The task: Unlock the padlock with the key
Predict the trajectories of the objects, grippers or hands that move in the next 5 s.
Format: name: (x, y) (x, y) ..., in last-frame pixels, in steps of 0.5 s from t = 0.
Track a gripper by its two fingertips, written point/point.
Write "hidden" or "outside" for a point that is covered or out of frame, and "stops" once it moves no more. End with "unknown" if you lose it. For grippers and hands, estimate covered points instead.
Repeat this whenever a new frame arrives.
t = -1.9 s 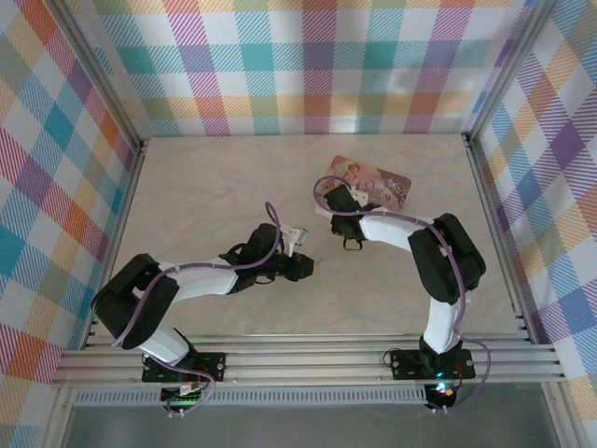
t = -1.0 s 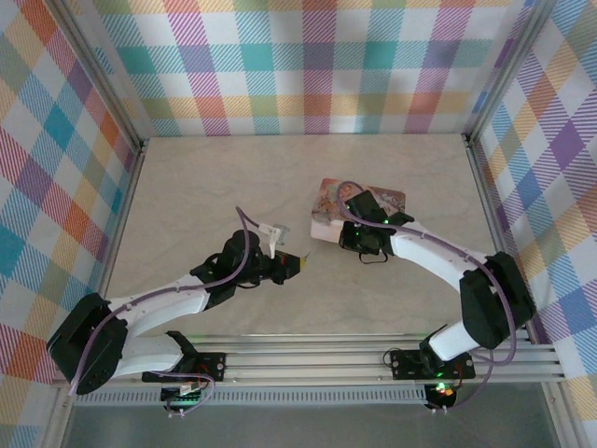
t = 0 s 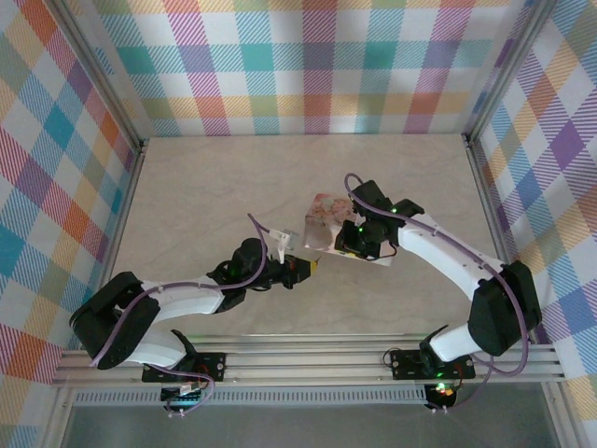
small silver key: (318, 259) (326, 256) (335, 256) (339, 255) stops
robot's left gripper: (315, 265)/(315, 265) (323, 261)/(323, 261) (332, 261)/(332, 261) (336, 260)/(336, 260) (336, 261)/(336, 261) (334, 263)/(335, 263) (336, 260)/(336, 260) (338, 260)/(338, 260) stops

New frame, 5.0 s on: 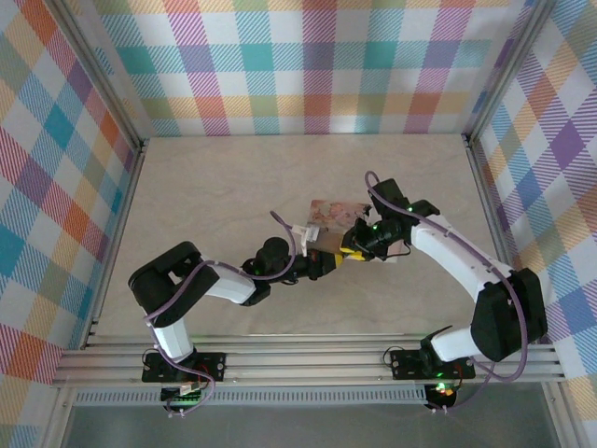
small silver key: (343, 256) (341, 267) (340, 278) (340, 276) (340, 277) (340, 278) (340, 278) hidden hidden hidden hidden
robot's left gripper: (341, 258)/(342, 258) (339, 276)/(339, 276) (337, 281)/(337, 281) (337, 279)/(338, 279) (339, 279)/(339, 279) (339, 281)/(339, 281) (339, 280)/(339, 280) (338, 282)/(338, 282) (335, 284)/(335, 284) (334, 279)/(334, 279) (336, 277)/(336, 277)
robot's right gripper: (342, 250)/(348, 254) (339, 267)/(345, 270) (339, 270)/(344, 273) (333, 267)/(344, 272) (342, 272)/(357, 283) (339, 267)/(352, 278) (338, 266)/(346, 272) (341, 271)/(343, 272) (336, 271)/(346, 279) (337, 273)/(351, 284) (337, 268)/(348, 278)

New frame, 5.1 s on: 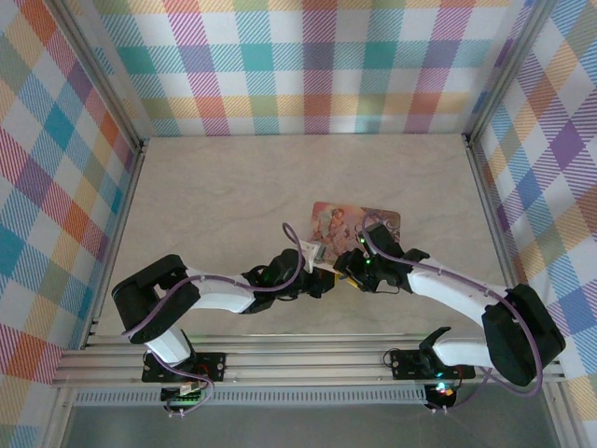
small teal padlock: hidden (342, 278) (343, 277) (343, 278) (343, 278) (343, 278) (344, 278) (344, 280) (346, 283) (345, 286) (346, 290)
small silver key: hidden (340, 283) (340, 282) (341, 283) (341, 283) (341, 283) (342, 283) (342, 284) hidden (342, 292) (345, 297)
robot's left gripper: (336, 277)/(336, 277) (337, 286)/(337, 286) (339, 286)/(339, 286) (340, 286)/(340, 286) (340, 286)/(340, 286) (341, 286)/(341, 286) (341, 286)/(341, 286) (341, 287)/(341, 287) (343, 291)/(343, 291) (336, 290)/(342, 295) (309, 282)/(321, 284)
robot's right gripper: (337, 268)/(348, 278) (338, 267)/(348, 277) (342, 269)/(349, 276) (340, 269)/(352, 282) (340, 269)/(351, 280) (339, 270)/(349, 278) (339, 271)/(349, 278) (341, 273)/(345, 276) (343, 277)/(347, 280) (341, 281)/(345, 283) (344, 284)/(348, 287)

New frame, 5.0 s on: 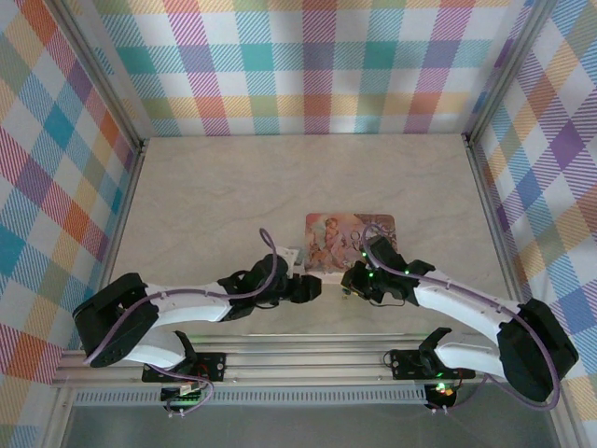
small silver key: (345, 297) (344, 297) (342, 293) hidden hidden hidden (332, 293) (332, 291) (335, 290) (335, 288) hidden
robot's left gripper: (309, 282)/(321, 284) (329, 285)/(334, 283) (333, 294)/(339, 292) (341, 292)/(345, 290) (344, 291)/(345, 291) (339, 291)/(339, 292) (331, 296)/(331, 296) (333, 292)/(333, 292) (336, 288)/(336, 288) stops
robot's right gripper: (344, 284)/(348, 287) (344, 283)/(348, 286) (342, 280)/(346, 283) (341, 279)/(345, 282) (342, 279)/(346, 282) (341, 280)/(351, 287) (342, 282)/(356, 294) (338, 278)/(350, 290) stops

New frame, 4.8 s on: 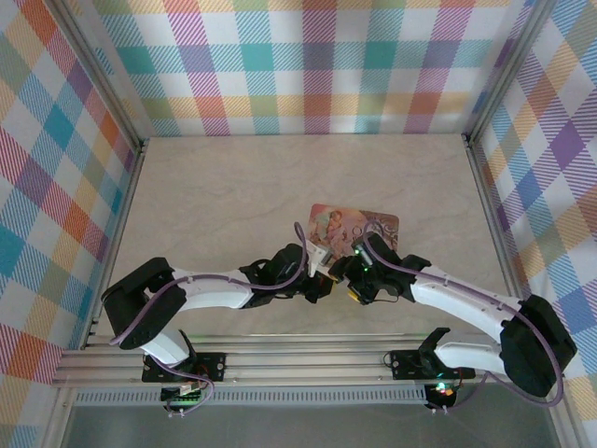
pink illustrated diary: (352, 241) (356, 239) (360, 237) (370, 238) (380, 241) (386, 240) (386, 236) stops
small teal padlock: hidden hidden hidden (360, 275) (380, 274) (394, 270) (393, 266) (396, 269) (399, 269) (393, 261) (319, 235)
small silver key: hidden hidden hidden (354, 280) (373, 281) (385, 277) (385, 272) (388, 274) (391, 275) (386, 268) (317, 245)
robot's left gripper: (333, 284)/(333, 284) (332, 287)/(332, 287) (331, 285)/(331, 285) (331, 278)/(340, 285) (325, 279)/(335, 285) (320, 274)/(330, 280) (308, 274)/(319, 280) (297, 278)/(308, 284) (287, 278)/(300, 284) (260, 257)/(290, 266) (230, 255)/(266, 257)
robot's right gripper: (332, 275)/(348, 291) (336, 278)/(343, 286) (337, 275)/(337, 276) (358, 271)/(359, 273) (381, 282)/(381, 284) (395, 268)/(396, 270) (397, 258)/(398, 260) (397, 268)/(398, 269) (402, 269)/(402, 271) (400, 259)/(401, 261) (316, 224)/(318, 225)

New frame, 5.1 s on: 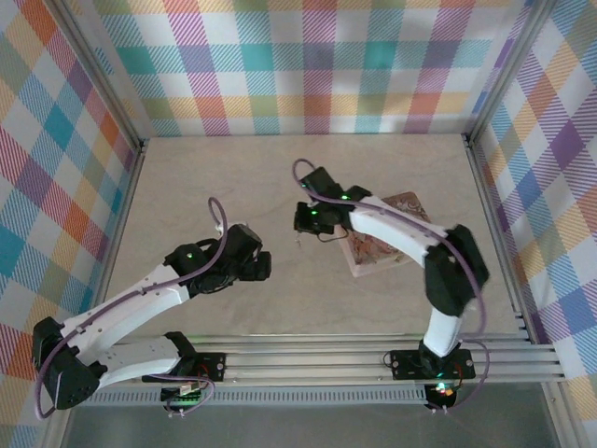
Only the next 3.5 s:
small teal padlock: (299, 231) (279, 241) stops
small silver key: (298, 242) (271, 242) stops
robot's left gripper: (224, 260)/(261, 261) (210, 271)/(246, 268) (212, 241)/(248, 247) (177, 243)/(212, 242) (177, 239)/(210, 234) (189, 223)/(220, 221) stops
robot's right gripper: (299, 225)/(301, 225) (268, 219)/(285, 220) (304, 199)/(335, 196) (387, 219)/(422, 219) (405, 222)/(438, 226) (404, 212)/(437, 215) (402, 205)/(434, 208) (402, 205)/(434, 208)

